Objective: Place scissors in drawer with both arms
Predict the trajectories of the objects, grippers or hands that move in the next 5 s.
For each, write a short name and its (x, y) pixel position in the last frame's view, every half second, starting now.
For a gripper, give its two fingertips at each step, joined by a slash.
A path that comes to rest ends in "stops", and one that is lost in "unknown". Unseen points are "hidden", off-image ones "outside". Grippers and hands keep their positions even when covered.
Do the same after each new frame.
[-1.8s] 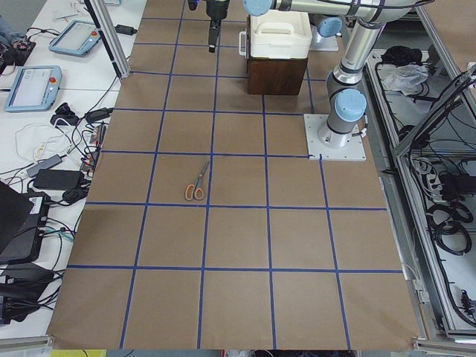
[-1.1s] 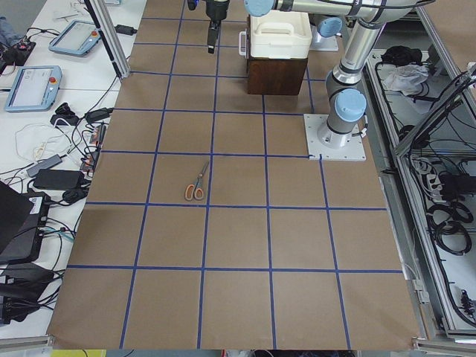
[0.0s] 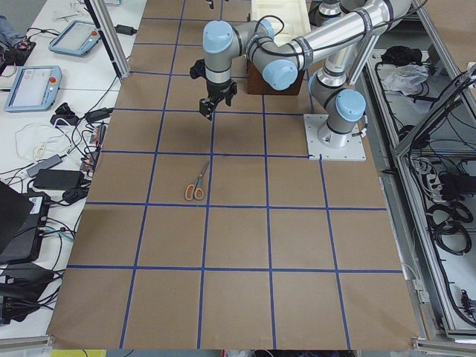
robot's left gripper: (210, 126)/(228, 113) (200, 157)/(222, 152) (192, 171)/(213, 175) (190, 177)/(209, 182) (190, 179)/(209, 183) stops
robot's right gripper: (212, 13)/(226, 6) (213, 30)/(229, 24) (216, 40)/(233, 35) (219, 45)/(236, 39) (222, 46)/(238, 40) (225, 48)/(241, 41) (227, 50)/(243, 43) stops

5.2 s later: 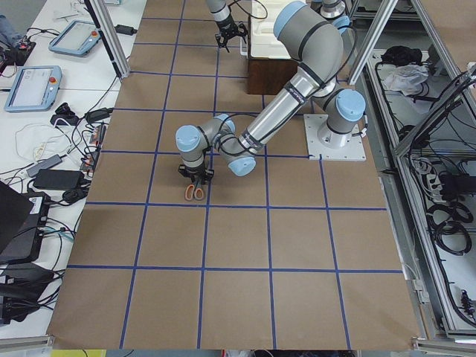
orange-handled scissors: (197, 184) (193, 179) (189, 173) (186, 159) (192, 115) (198, 80) (206, 71) (215, 62) stops
robot's left gripper: (194, 180)/(205, 182) (196, 181)/(202, 182) (192, 178)/(198, 180) (183, 161)/(191, 163) (181, 118)/(189, 120) (195, 75)/(203, 76) (208, 60)/(216, 59) stops

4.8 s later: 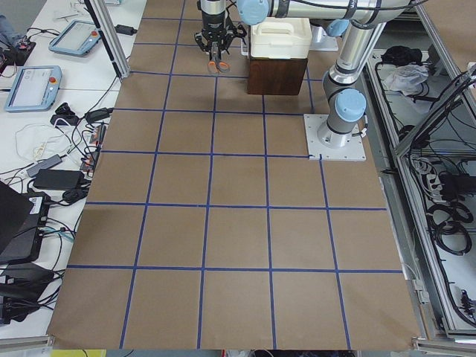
wooden drawer with white handle: (267, 48) (267, 48) (266, 48) (265, 48) (261, 48) (257, 48) (252, 48) (246, 48) (242, 48) (239, 48) (235, 48)
robot's right gripper: (229, 54)/(244, 45) (229, 55)/(244, 46) (230, 56)/(244, 47) (230, 57)/(245, 48) (225, 57)/(240, 49) (219, 55)/(234, 47) (213, 53)/(228, 46) (208, 52)/(224, 45) (206, 51)/(221, 44) (202, 52)/(217, 45) (199, 53)/(215, 46)

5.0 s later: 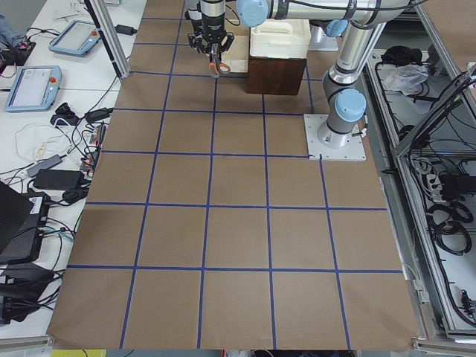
robot's right gripper: (199, 53)/(214, 46) (197, 52)/(212, 45) (195, 51)/(210, 44) (193, 50)/(208, 43) (191, 50)/(206, 44) (190, 51)/(205, 45) (189, 52)/(204, 45) (192, 47)/(208, 41) (196, 48)/(211, 42) stops

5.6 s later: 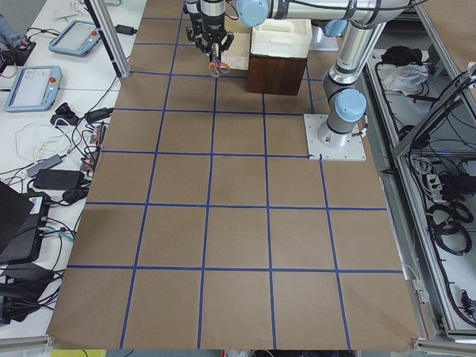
orange-handled scissors: (217, 62) (217, 62) (217, 62) (217, 62) (217, 62) (217, 55) (221, 49) (226, 44) (230, 38) (232, 40) (235, 42)
robot's left gripper: (212, 62)/(219, 61) (212, 62)/(219, 61) (212, 62)/(219, 61) (212, 62)/(219, 61) (212, 62)/(219, 61) (212, 55)/(219, 55) (221, 37)/(228, 37) (226, 33)/(232, 33) (228, 37)/(234, 36) (230, 39)/(236, 39) (232, 41)/(238, 40)
robot's right gripper: (197, 48)/(213, 41) (200, 45)/(216, 38) (201, 46)/(215, 39) (202, 46)/(214, 40) (201, 40)/(214, 35) (197, 22)/(208, 15) outside outside outside outside outside

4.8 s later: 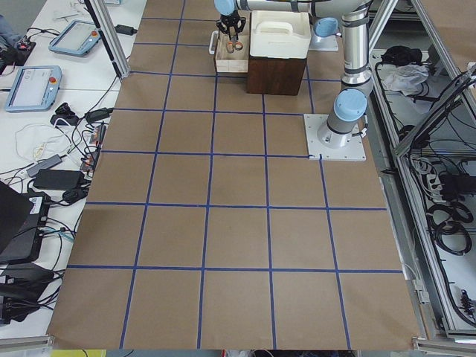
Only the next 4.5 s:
robot's left gripper: (231, 41)/(237, 40) (234, 42)/(239, 41) (231, 41)/(245, 37) (224, 32)/(240, 27) (203, 44)/(215, 36) (194, 54)/(202, 43) (212, 50)/(218, 38) (208, 53)/(214, 41) (214, 49)/(217, 34) (224, 51)/(225, 36)

